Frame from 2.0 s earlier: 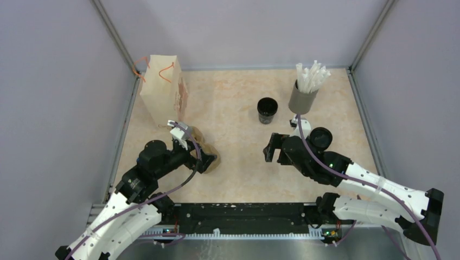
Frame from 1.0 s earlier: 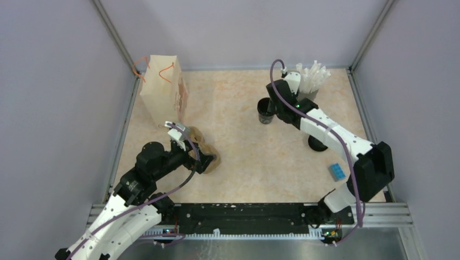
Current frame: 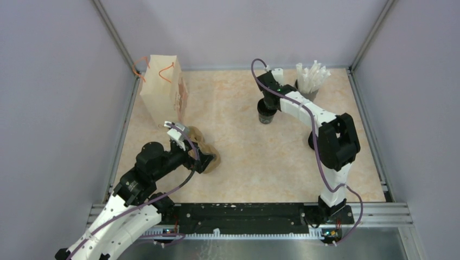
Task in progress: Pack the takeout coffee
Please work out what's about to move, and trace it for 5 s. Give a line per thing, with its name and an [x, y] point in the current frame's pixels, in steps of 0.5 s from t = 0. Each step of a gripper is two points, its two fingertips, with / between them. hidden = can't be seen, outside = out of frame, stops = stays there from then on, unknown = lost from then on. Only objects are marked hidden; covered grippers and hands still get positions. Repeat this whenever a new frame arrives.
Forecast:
dark translucent coffee cup: [267, 109] [266, 108] [265, 123] [263, 147] [261, 154] stops
black cup stack: [267, 111] [266, 109] [264, 125] [261, 151] [260, 157] stops
robot's right gripper: [277, 104]/[279, 104] [278, 103]/[278, 103] [279, 116]/[279, 116] [273, 147]/[273, 147] [273, 147]/[273, 147] [270, 147]/[273, 147] [269, 145]/[272, 144] stops

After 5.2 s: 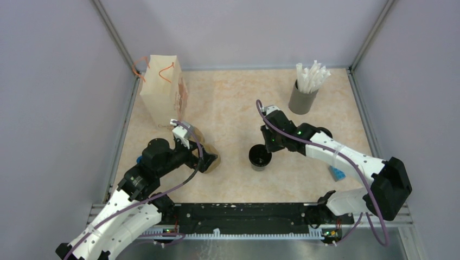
dark translucent coffee cup: [260, 156] [260, 156] [260, 155] [260, 154] [260, 154] [260, 153] [262, 149] [264, 140] [263, 136] [256, 151] [250, 176]
black cup stack: [260, 157] [260, 157] [260, 157] [260, 156] [260, 155] [261, 155] [264, 151] [268, 149] stops
robot's right gripper: [266, 146]/[269, 145] [266, 147]/[269, 146] [268, 148]/[269, 148] [269, 148]/[270, 148] [270, 147]/[270, 147] [271, 146]/[271, 146] [271, 142]/[271, 142] [271, 136]/[271, 136] [276, 129]/[276, 129] [262, 143]/[262, 143] [259, 171]/[259, 171]

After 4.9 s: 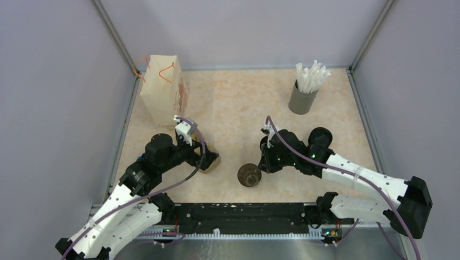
black cup stack: [270, 148] [270, 148] [270, 148] [270, 147] [268, 135] [266, 121] [266, 112] stops
robot's left gripper: [202, 143]/[218, 153] [201, 144]/[217, 154] [201, 144]/[217, 155] [201, 144]/[217, 154] [201, 144]/[217, 155] [201, 144]/[217, 154] [200, 144]/[217, 154] [201, 144]/[217, 154] [215, 156]/[228, 165] [226, 172]/[238, 183] [232, 170]/[244, 180]
robot's right gripper: [258, 167]/[258, 167] [260, 167]/[263, 167] [268, 163]/[273, 162] [266, 159]/[272, 159] [265, 149]/[272, 150] [261, 132]/[269, 132] [260, 120]/[267, 121] [264, 125]/[272, 125] [298, 146]/[305, 148] [316, 147]/[322, 151] [311, 139]/[317, 142]

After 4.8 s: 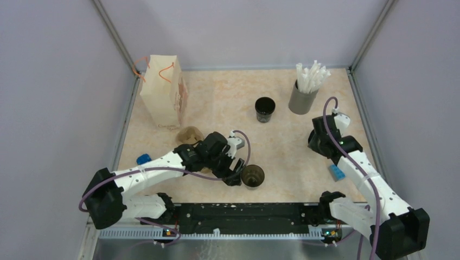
black cup lid: [320, 139] [320, 139] [320, 139] [320, 139] [320, 139] [320, 139] [319, 139] [305, 137] [282, 140] [269, 155] [267, 149]
robot's left gripper: [228, 173]/[241, 183] [235, 170]/[246, 179] [242, 171]/[250, 177] [246, 169]/[254, 177] [241, 156]/[253, 167] [224, 155]/[237, 170] [220, 155]/[234, 170] [216, 152]/[231, 167] [230, 144]/[240, 163] [243, 139]/[246, 163] [246, 138]/[255, 159]
robot's right gripper: [315, 144]/[321, 147] [308, 135]/[314, 137] [309, 134]/[314, 136] [310, 135]/[313, 136] [312, 136]/[313, 137] [312, 136]/[312, 136] [315, 133]/[315, 133] [307, 129]/[307, 129] [281, 138]/[281, 138] [274, 153]/[274, 153] [272, 147]/[272, 147]

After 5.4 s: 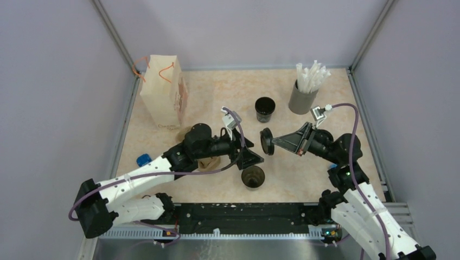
black cup lid: [267, 141] [267, 140] [267, 140] [267, 140] [262, 142] [245, 149] [252, 172] hidden [252, 174] stops
robot's left gripper: [255, 145]/[264, 159] [255, 136]/[264, 150] [261, 136]/[270, 149] [263, 134]/[270, 146] [259, 136]/[266, 148] [236, 142]/[248, 155] [246, 160]/[257, 176] [249, 164]/[260, 182] [247, 166]/[258, 184] [250, 164]/[262, 183] [237, 146]/[255, 162]
robot's right gripper: [272, 139]/[272, 139] [273, 138]/[273, 138] [273, 137]/[273, 137] [272, 138]/[272, 138] [272, 139]/[272, 140] [280, 150]/[289, 151] [286, 157]/[299, 159] [291, 159]/[303, 160] [293, 158]/[305, 159] [293, 158]/[305, 160] [283, 163]/[293, 167]

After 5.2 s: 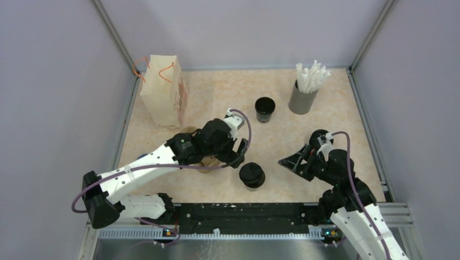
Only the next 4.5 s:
black cup lid: [252, 174] [252, 174] [252, 174] [252, 174] [253, 175] [254, 178] [254, 180] stops
robot's left gripper: [226, 148]/[244, 160] [231, 151]/[246, 158] [236, 160]/[248, 166] [239, 164]/[249, 170] [243, 168]/[250, 173] [244, 172]/[251, 177] [244, 173]/[251, 178] [242, 174]/[251, 181] [236, 179]/[245, 187] [233, 197]/[238, 201]
robot's right gripper: [279, 161]/[289, 167] [261, 171]/[273, 176] [255, 172]/[267, 177] [256, 170]/[266, 174] [258, 171]/[265, 174] [260, 172]/[266, 174] [260, 175]/[266, 177] stops

